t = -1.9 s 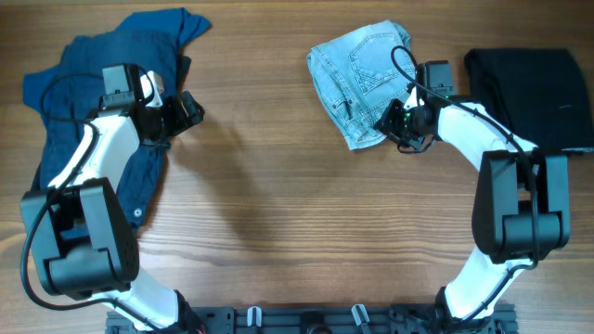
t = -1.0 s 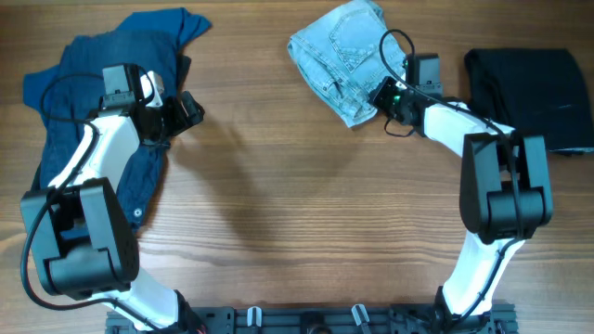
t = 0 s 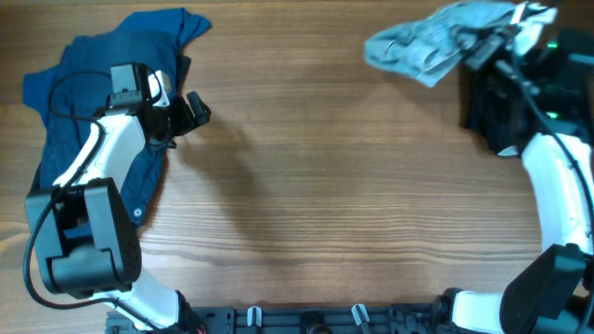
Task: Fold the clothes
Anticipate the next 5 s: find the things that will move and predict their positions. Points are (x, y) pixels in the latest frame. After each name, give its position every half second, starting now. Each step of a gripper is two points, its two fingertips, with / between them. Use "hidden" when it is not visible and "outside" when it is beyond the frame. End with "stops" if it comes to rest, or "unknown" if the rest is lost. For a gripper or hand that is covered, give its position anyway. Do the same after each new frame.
folded light blue denim shorts: (445, 42) (538, 56) (544, 61) (547, 65) (550, 63) (556, 49) (547, 52) (541, 68) (540, 76) (540, 78) (539, 84)
robot's right gripper: (458, 29)/(460, 30) (581, 44)/(582, 45) (590, 45)/(592, 45) (584, 50)/(585, 50) (579, 54)/(581, 54) outside (570, 42)/(572, 43) (563, 71)/(561, 74) (568, 106)/(565, 131) (570, 51)/(589, 64) (553, 45)/outside

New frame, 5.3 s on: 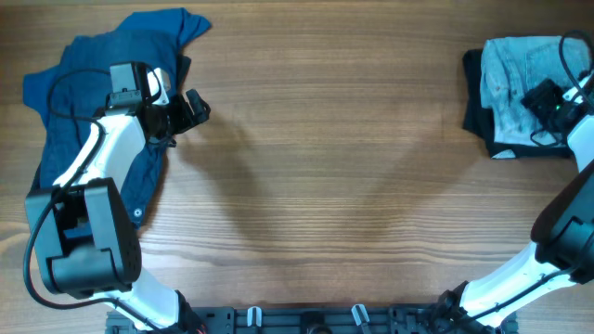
robot's left gripper: (173, 125)/(206, 107) (173, 125)/(206, 108) (172, 124)/(206, 106) (172, 123)/(206, 106) (169, 121)/(203, 103) (149, 129)/(190, 111) (135, 128)/(181, 112) (135, 128)/(181, 112) (135, 128)/(181, 112) (121, 133)/(173, 119) (136, 129)/(192, 130)
robot's right gripper: (530, 95)/(553, 120) (529, 102)/(555, 131) (563, 40)/outside (534, 73)/(577, 83) (588, 11)/outside (553, 37)/outside (534, 48)/(583, 47) (522, 50)/(560, 57) (515, 55)/(547, 66) stops

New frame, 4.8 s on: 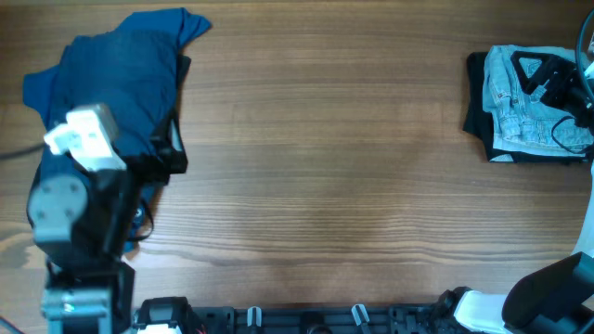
robot's left gripper: (118, 116)/(177, 112) (152, 159)/(203, 162) (161, 180)/(207, 179) (157, 179)/(204, 178) stops
robot's right gripper: (515, 55)/(547, 66) (515, 55)/(547, 66) (515, 55)/(547, 66) (515, 55)/(547, 66) (515, 55)/(547, 66) (468, 45)/(510, 44) (405, 97)/(469, 55) (402, 166)/(457, 144) (396, 183)/(446, 164) stops

